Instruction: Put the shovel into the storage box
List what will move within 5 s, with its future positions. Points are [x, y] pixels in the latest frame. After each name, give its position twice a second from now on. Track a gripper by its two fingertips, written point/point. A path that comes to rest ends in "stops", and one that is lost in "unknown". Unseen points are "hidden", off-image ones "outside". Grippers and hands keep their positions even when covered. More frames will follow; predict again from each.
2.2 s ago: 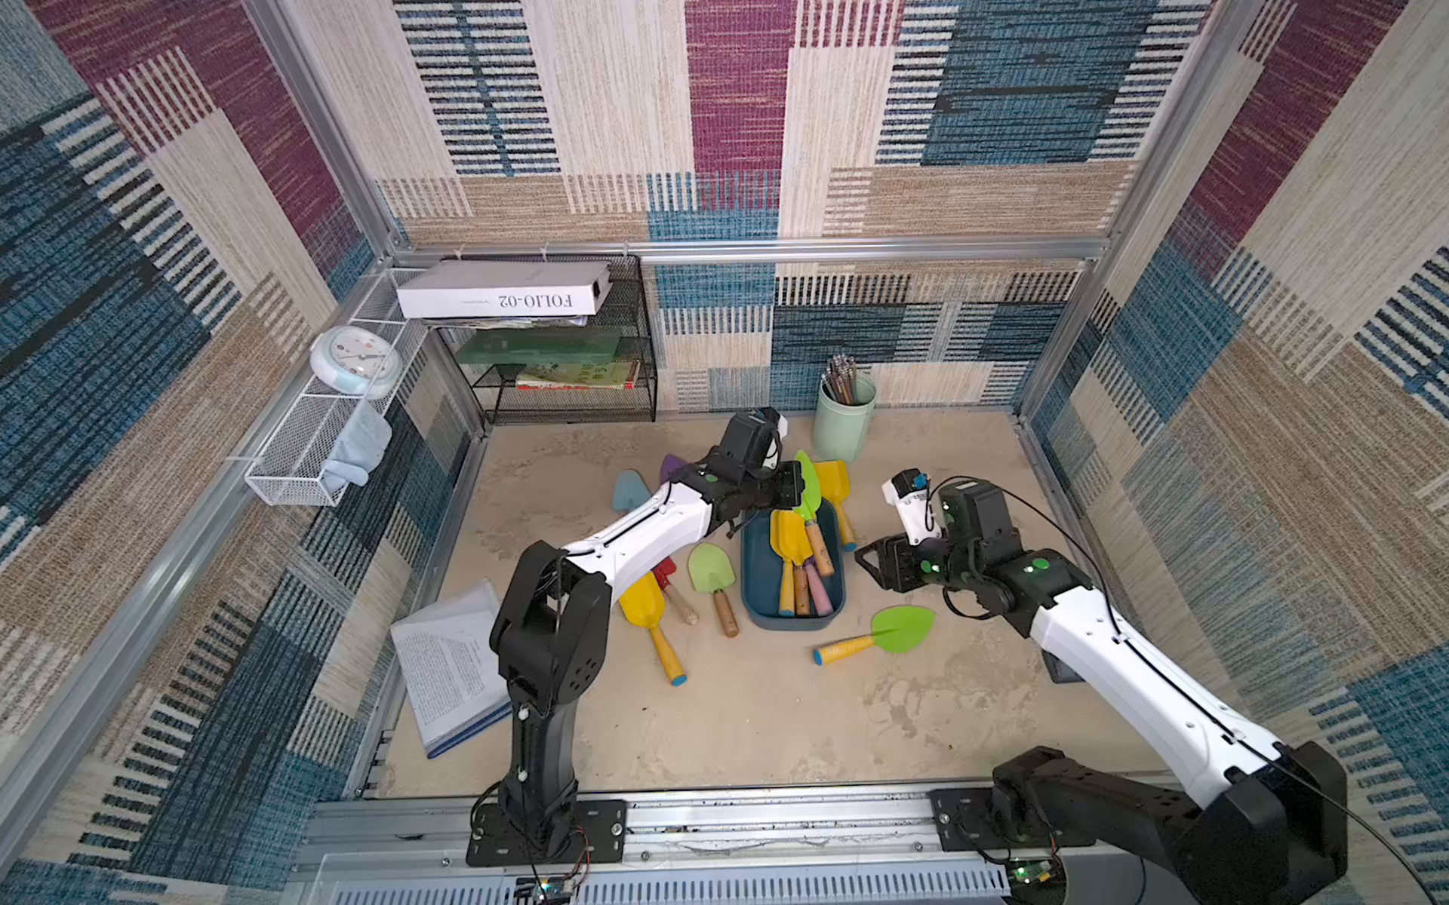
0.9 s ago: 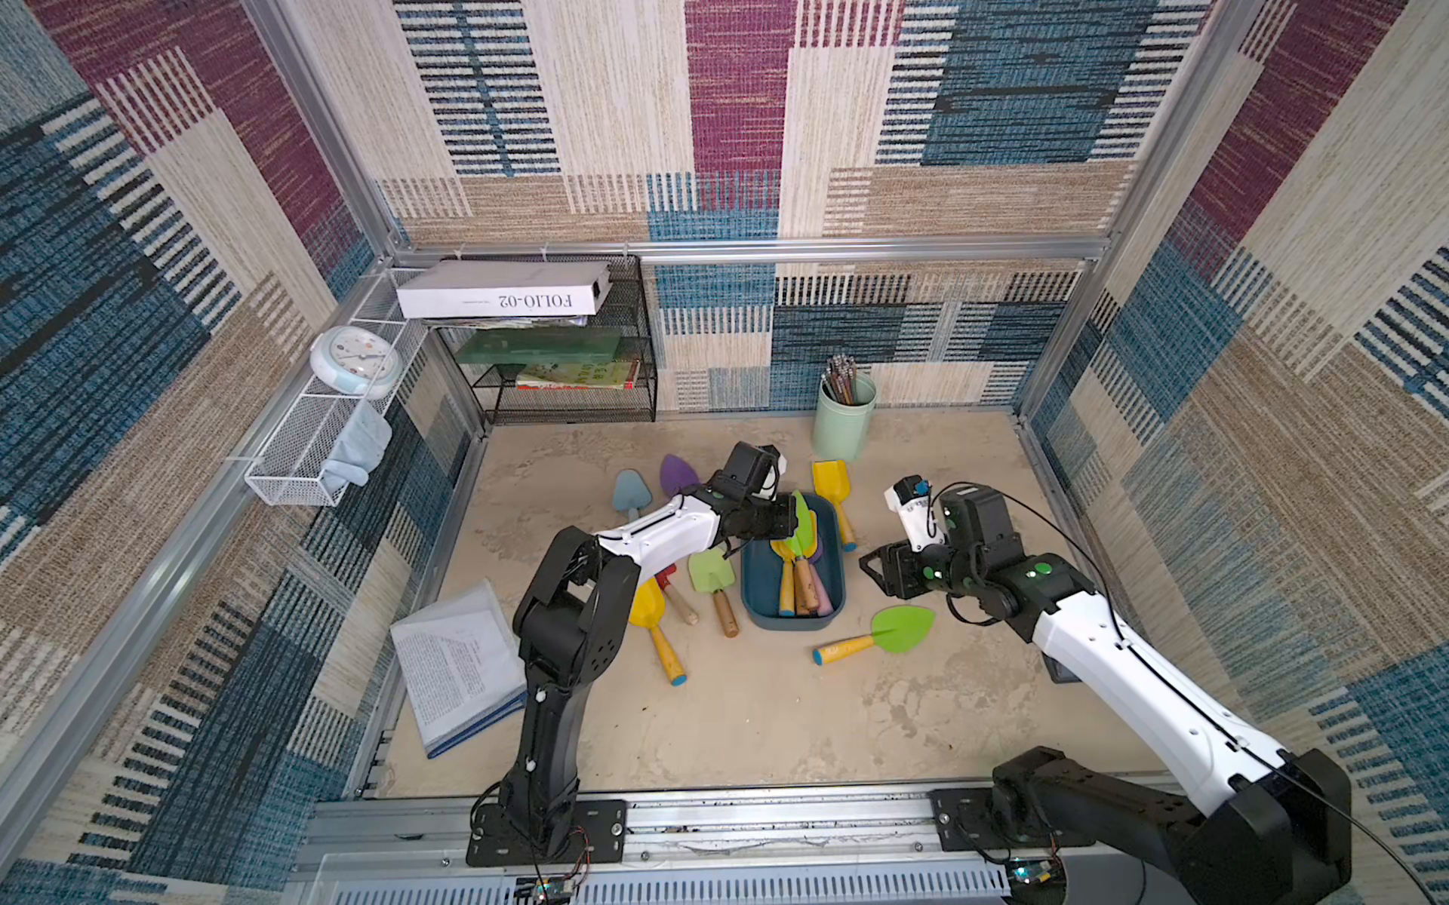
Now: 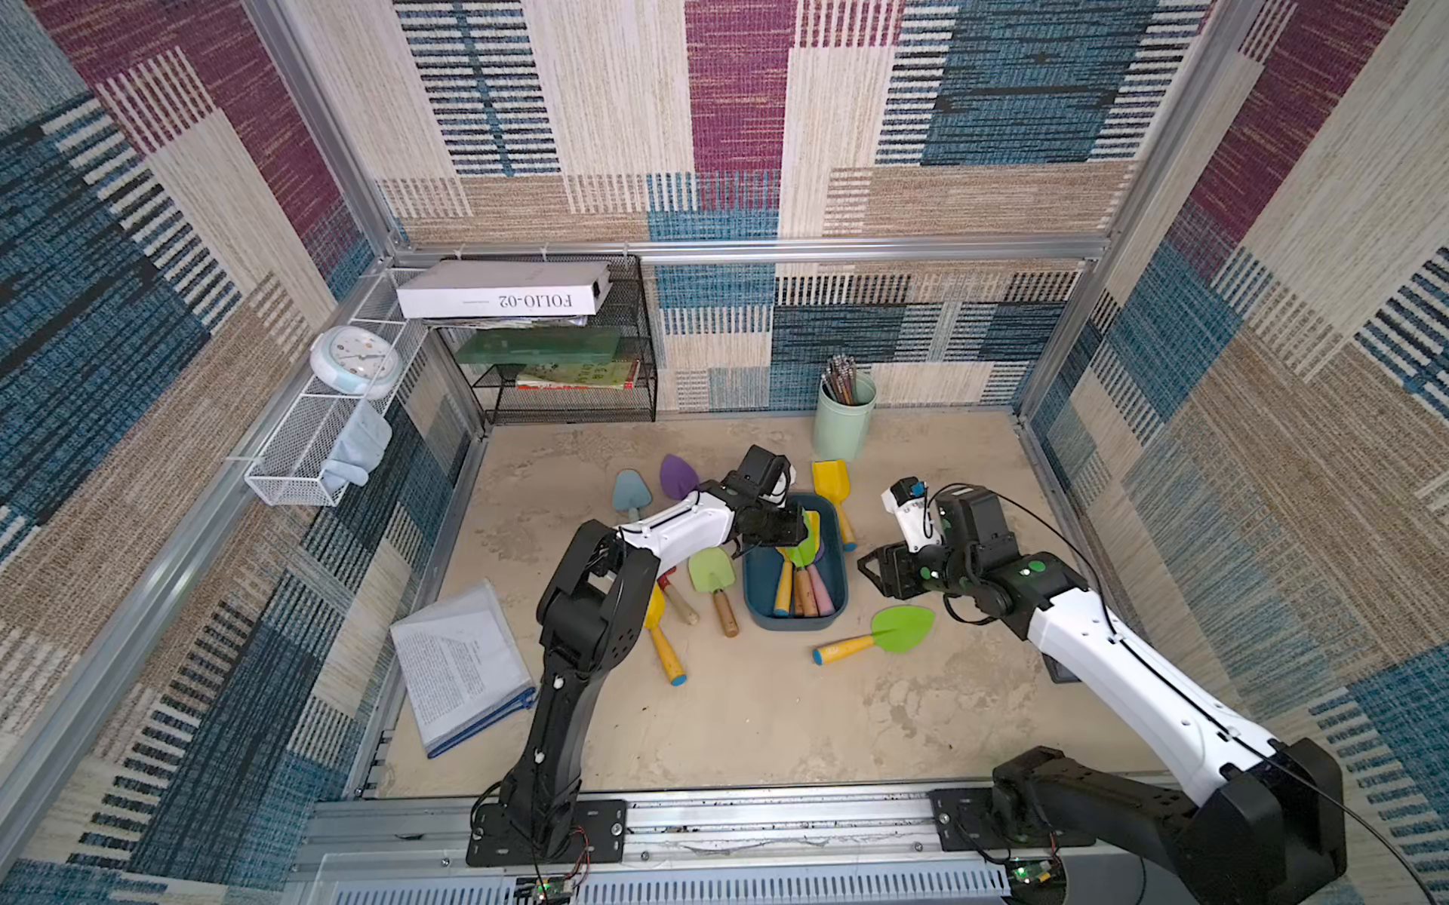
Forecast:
yellow shovel with blue tip: [838, 498] [838, 498] [838, 498] [838, 498] [838, 498] [838, 498] [836, 498] [826, 496] [842, 488] [863, 477] [856, 479]
robot's left gripper: [797, 535]/[808, 535] [786, 531]/[809, 531] [782, 520]/[806, 522] [779, 516]/[805, 517] [771, 508]/[807, 510] [773, 510]/[810, 511] [778, 505]/[815, 506] [782, 509]/[818, 510] [784, 499]/[824, 501] [788, 501]/[828, 502] [808, 485]/[844, 483]
robot's right gripper: [859, 564]/[886, 557] [858, 564]/[885, 557] [863, 564]/[891, 558] [870, 549]/[897, 545] [853, 538]/[876, 533] [845, 532]/[867, 528] [840, 532]/[860, 529] [837, 534]/[852, 533] [852, 527]/[862, 526] [875, 519]/[886, 518] [881, 526]/[892, 525]

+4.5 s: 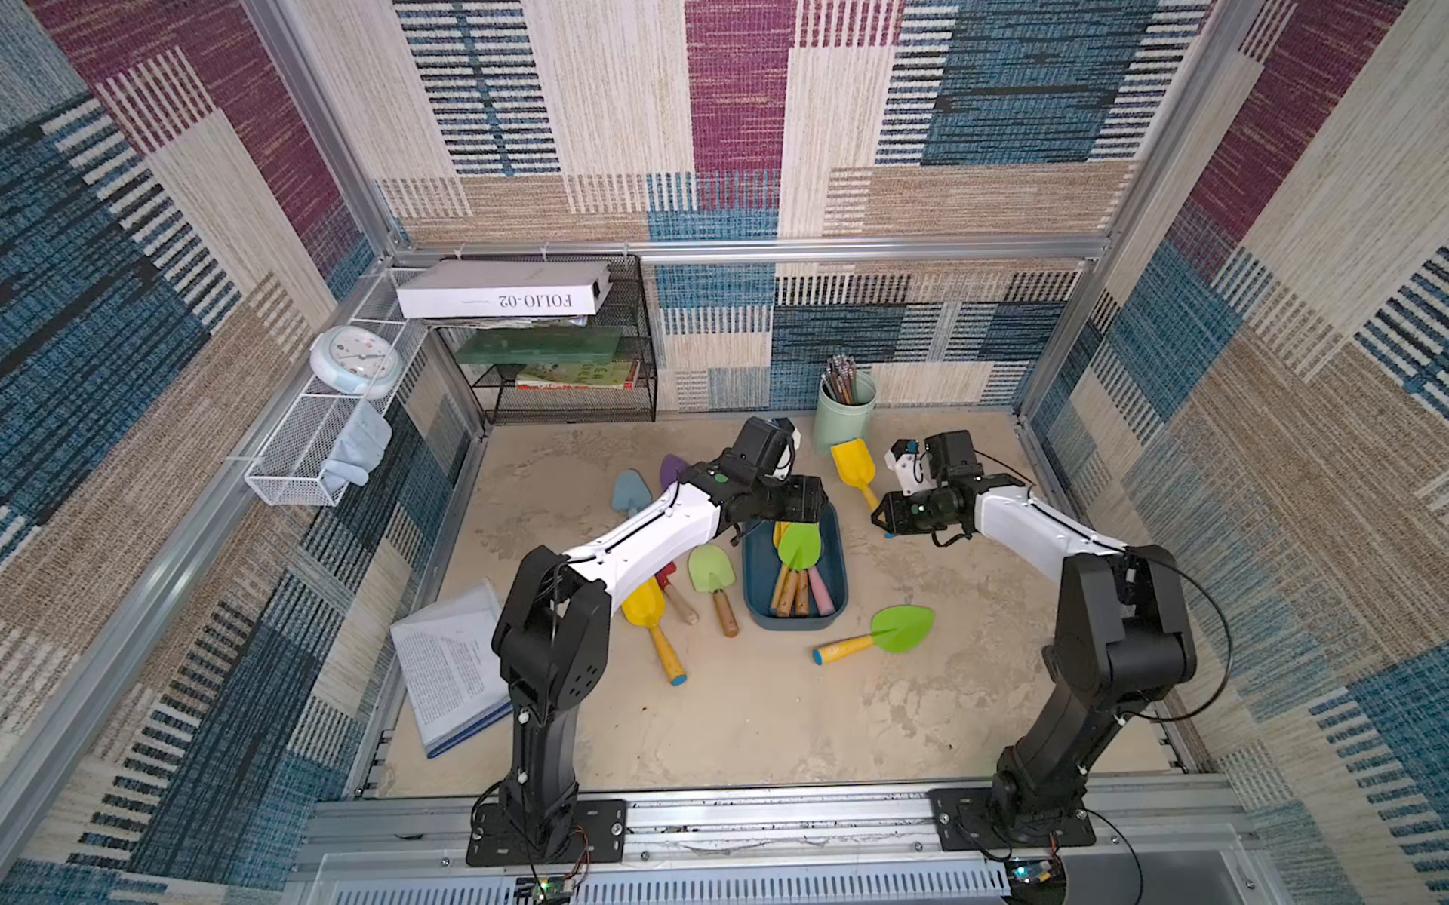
yellow shovel with blue tip: [863, 477] [856, 479] [850, 479] [844, 475] [848, 472] [834, 485] [793, 512] [777, 520] [776, 526] [777, 540] [778, 552]
robot's left gripper: [788, 501]/[828, 502] [808, 485]/[844, 483] [818, 476]/[839, 473] [822, 476]/[834, 474] [833, 471]/[834, 471] [818, 481]/[819, 480] [778, 497]/[779, 497] [757, 504]/[758, 504] [763, 507]/[764, 507] [764, 524]/[766, 525] [769, 535]/[770, 535]

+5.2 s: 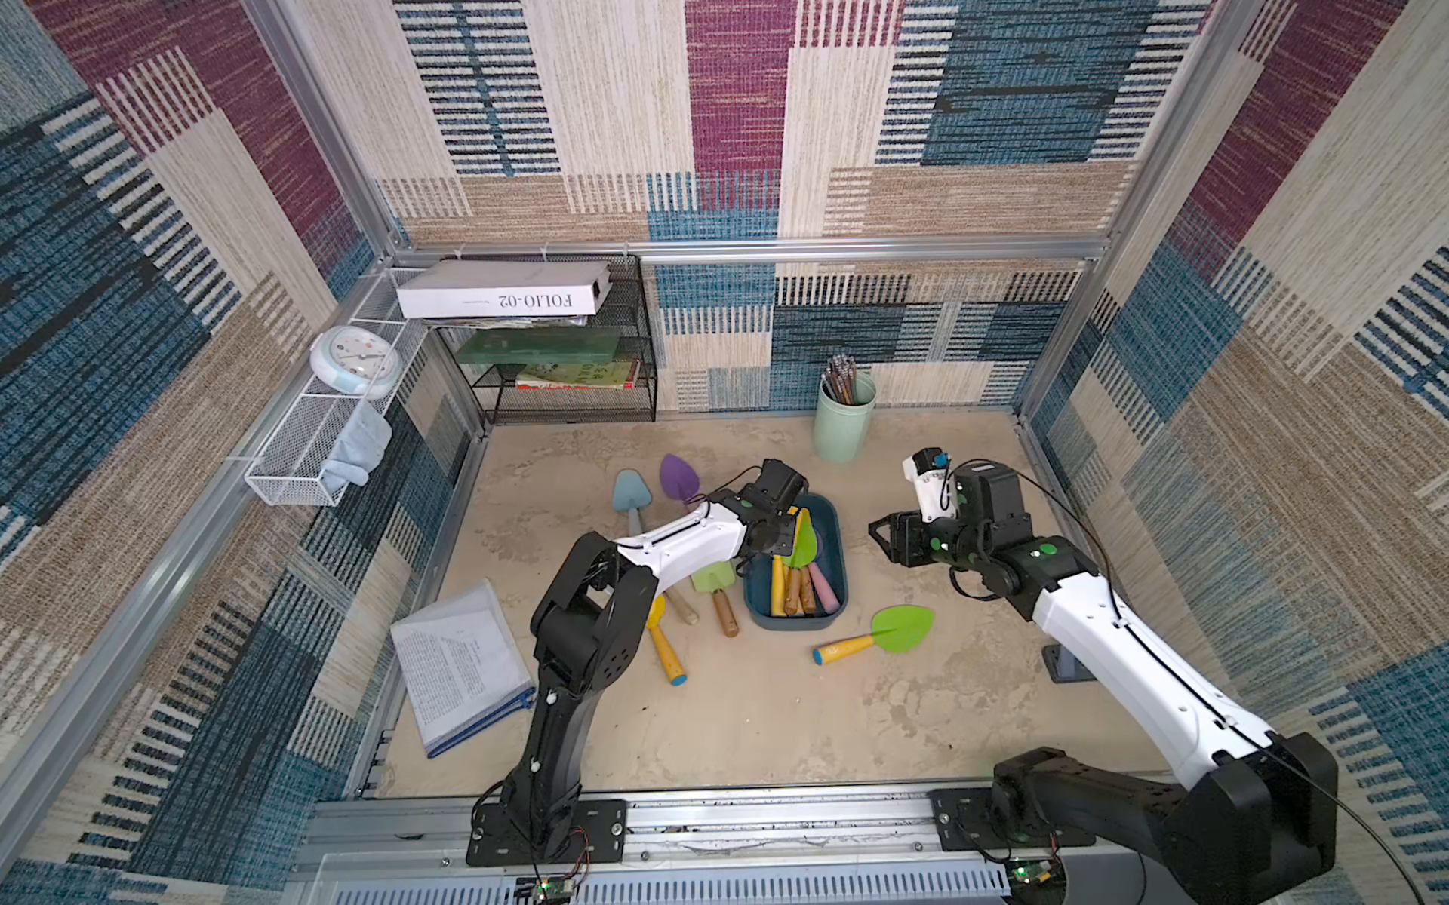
green shovel with yellow handle: [881, 633] [881, 633] [881, 633] [881, 633] [881, 633] [881, 633] [881, 633] [881, 633] [883, 629] [890, 579] [859, 519]
robot's left gripper: [770, 536]/[771, 536] [757, 540]/[784, 545] [762, 518]/[795, 524] [780, 529]/[815, 540] [828, 616]/[852, 645] [837, 636]/[856, 668] [835, 643]/[854, 674] [833, 652]/[847, 675] [838, 651]/[846, 664] [841, 612]/[852, 624] [830, 574]/[845, 580]
robot's right gripper: [870, 528]/[898, 525] [870, 530]/[898, 526] [879, 533]/[908, 529] [897, 566]/[927, 567] [933, 555]/[964, 561] [948, 544]/[979, 550] [945, 547]/[976, 553] [944, 548]/[975, 553] [949, 546]/[979, 551] [973, 517]/[1006, 524] [910, 514]/[929, 517]

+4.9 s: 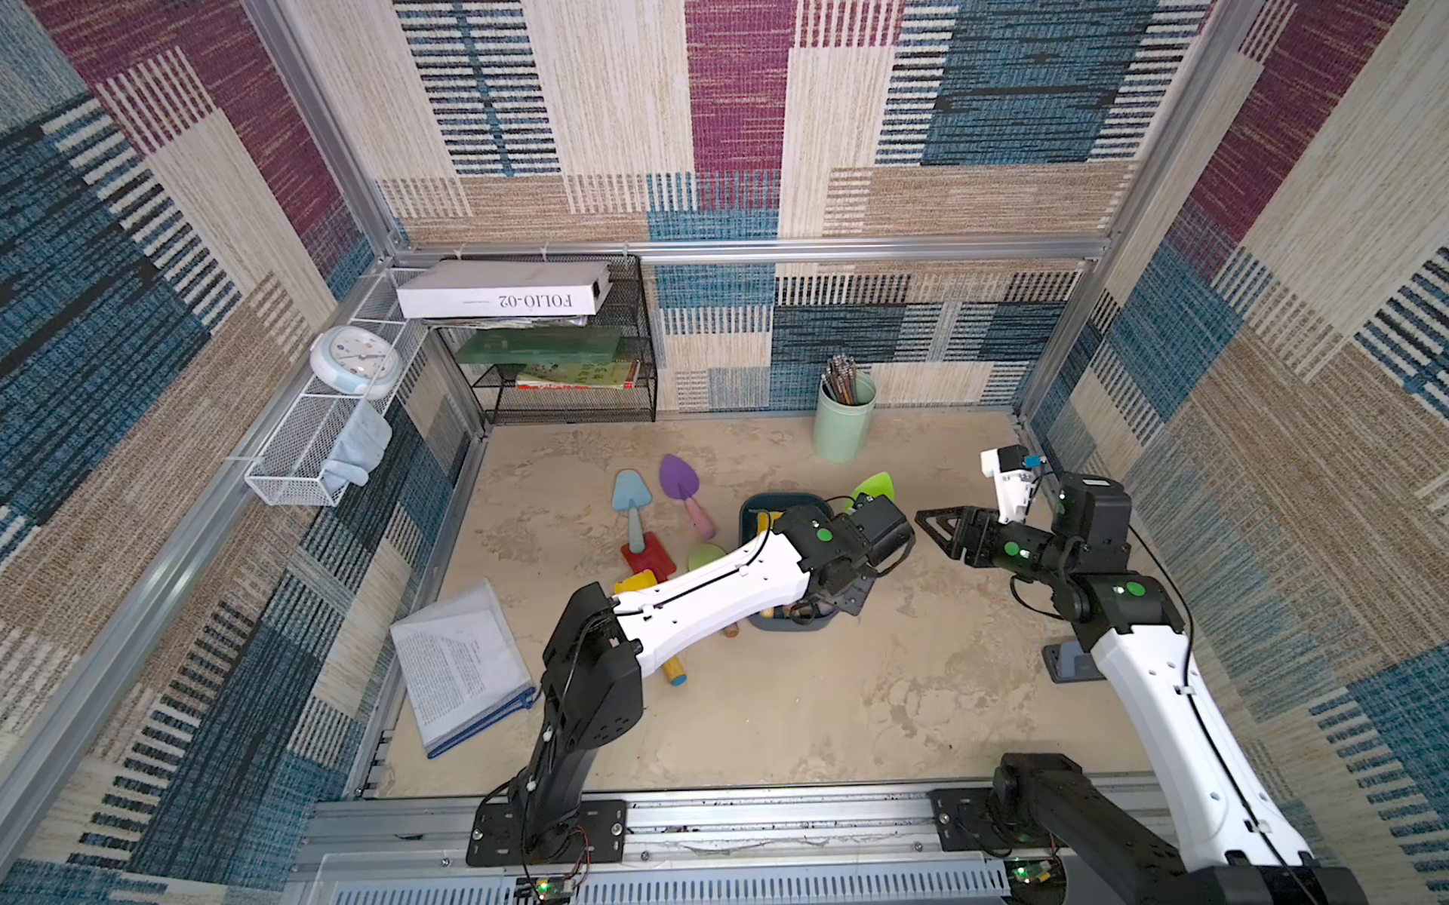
green shovel with yellow handle: [858, 523] [865, 505] [872, 505] [873, 503] [872, 491] [826, 505] [795, 519] [784, 533] [774, 545] stops
robot's left gripper: [826, 577]/[841, 585] [844, 568]/[859, 574] [850, 570]/[866, 575] [852, 570]/[868, 575] [844, 560]/[894, 577] [757, 545]/[813, 558] [728, 555]/[781, 560] [723, 551]/[775, 555] [727, 553]/[778, 557] stops
robot's right gripper: [917, 515]/[937, 517] [898, 510]/[915, 514] [893, 499]/[902, 502] [892, 497]/[892, 497] [891, 484]/[891, 485] [835, 495]/[836, 495] [796, 502]/[797, 502] [787, 517]/[788, 517] [781, 530]/[781, 530] [776, 535]/[784, 535] [779, 528]/[793, 527]

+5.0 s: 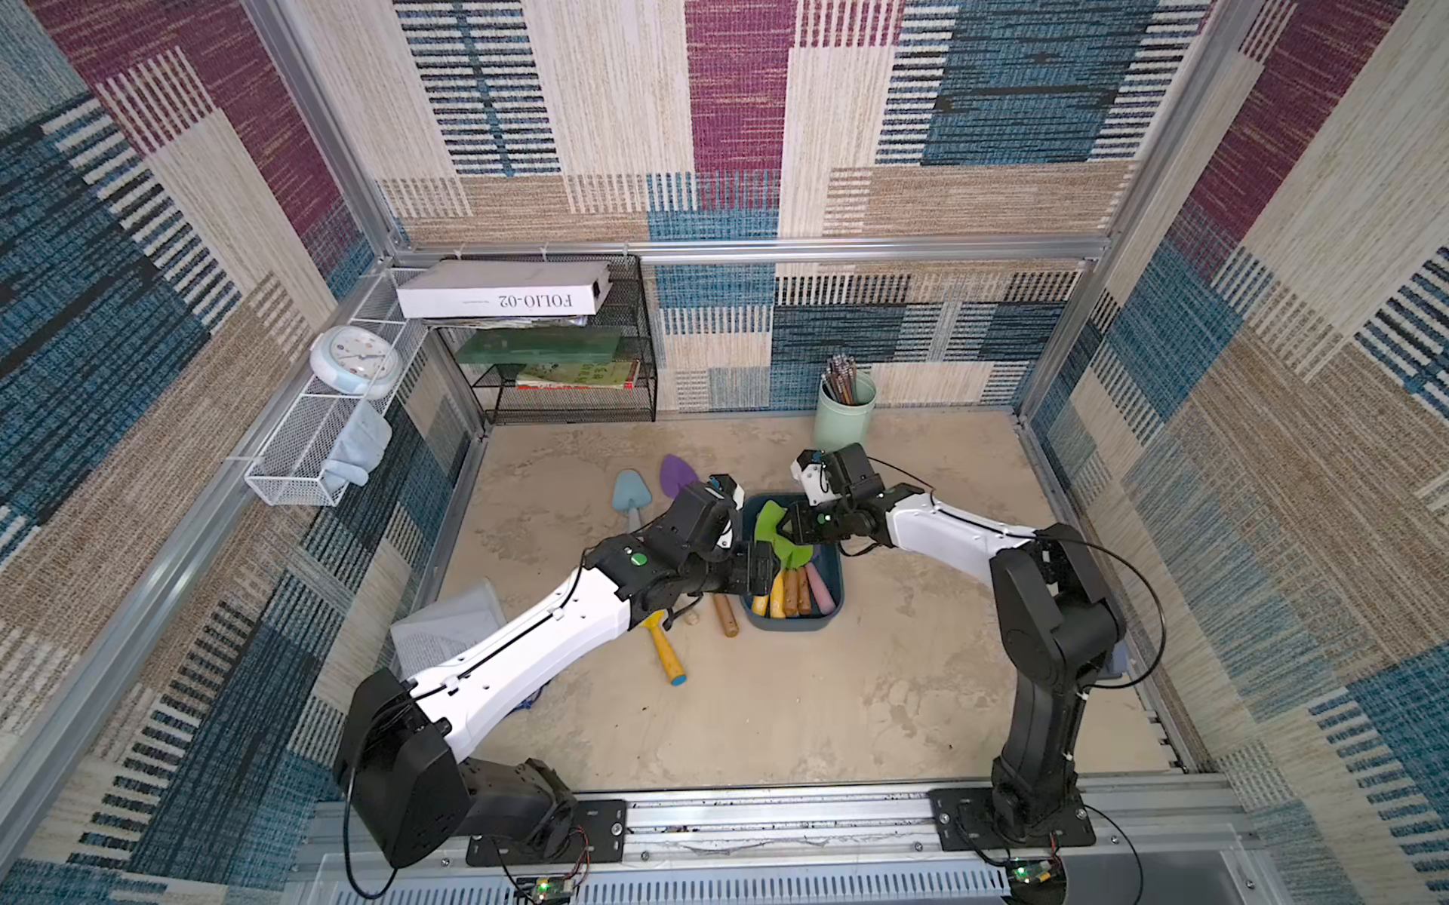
yellow shovel with blue tip: [652, 622] [652, 622] [652, 622] [652, 622] [652, 622] [655, 614] [669, 574] [727, 535] [751, 527] stops
robot's left gripper: [726, 563]/[778, 566] [685, 598]/[737, 592] [652, 650]/[700, 630] [647, 669]/[687, 647] [662, 668]/[682, 658] [665, 662]/[678, 654] [672, 625]/[686, 619] [721, 582]/[735, 580] [745, 577]/[759, 575] [747, 580]/[762, 579] [746, 578]/[771, 574]
robot's right gripper: [778, 529]/[792, 528] [793, 515]/[809, 514] [805, 521]/[819, 518] [806, 529]/[818, 527] [806, 531]/[817, 529] [805, 532]/[815, 530] [789, 529]/[799, 528] [777, 517]/[791, 515] [759, 514]/[774, 512] [760, 510]/[770, 509] [761, 502]/[763, 502]

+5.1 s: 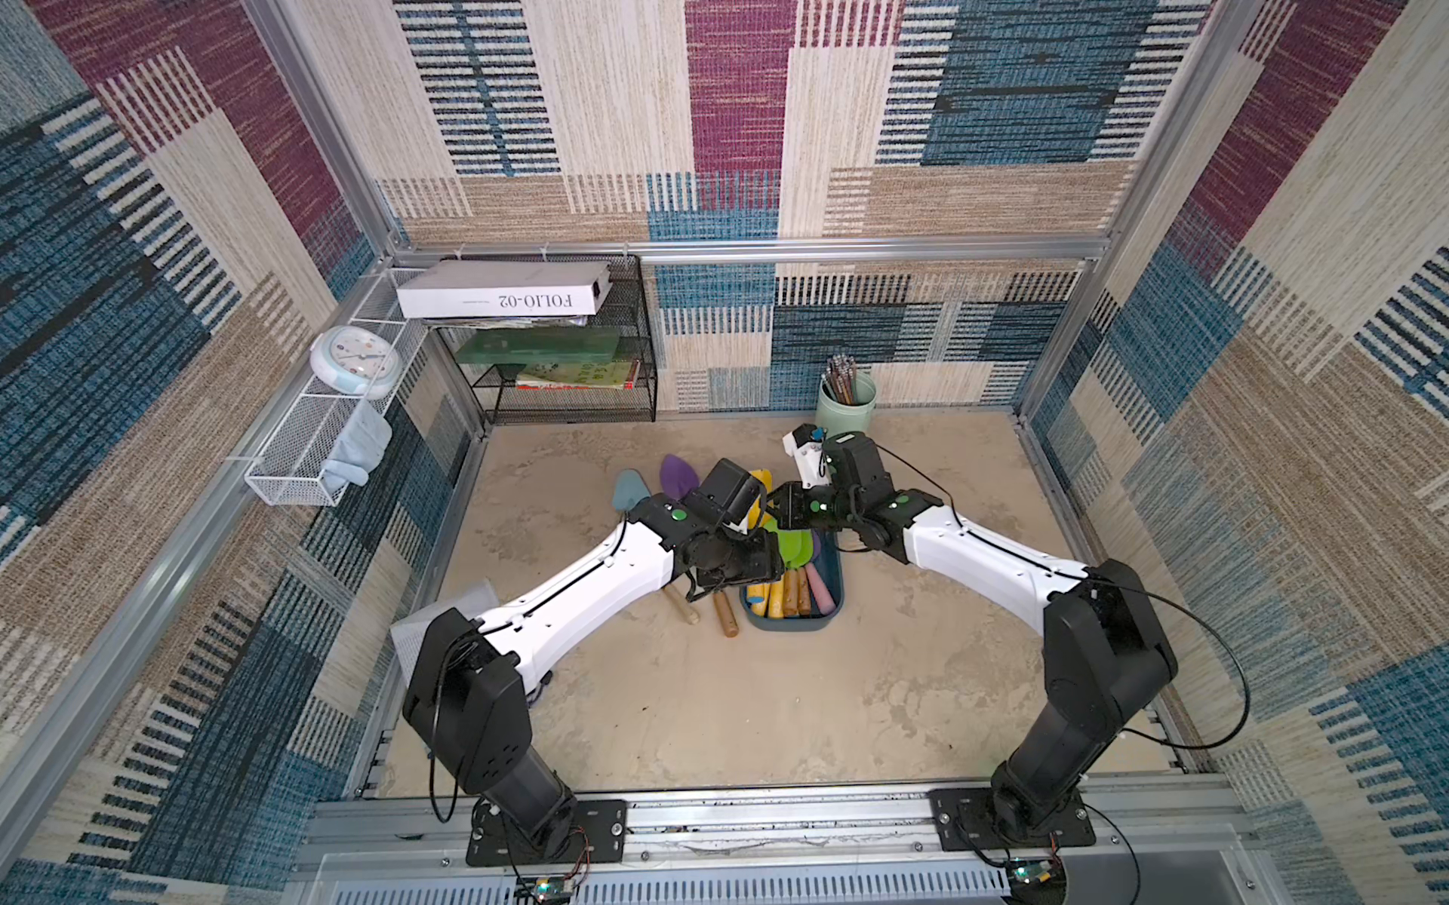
yellow shovel with blue tip: [756, 525] [761, 523] [762, 529] [767, 538] [770, 548] stops
robot's left gripper: [742, 577]/[783, 570] [734, 568]/[784, 562] [719, 562]/[774, 558] [718, 560]/[773, 557] [721, 561]/[775, 559] [724, 564]/[778, 561] [731, 564]/[784, 561] [733, 563]/[786, 560] [704, 569]/[760, 564] [652, 566]/[703, 553] [626, 553]/[669, 539]
robot's right gripper: [762, 502]/[763, 502] [771, 497]/[772, 497] [775, 507]/[776, 507] [776, 514]/[778, 514] [777, 524]/[778, 524] [780, 531]/[782, 531] [778, 537]/[781, 536] [773, 538]/[785, 537] [786, 529]/[803, 528] [810, 512]/[825, 510] [818, 514]/[831, 512]

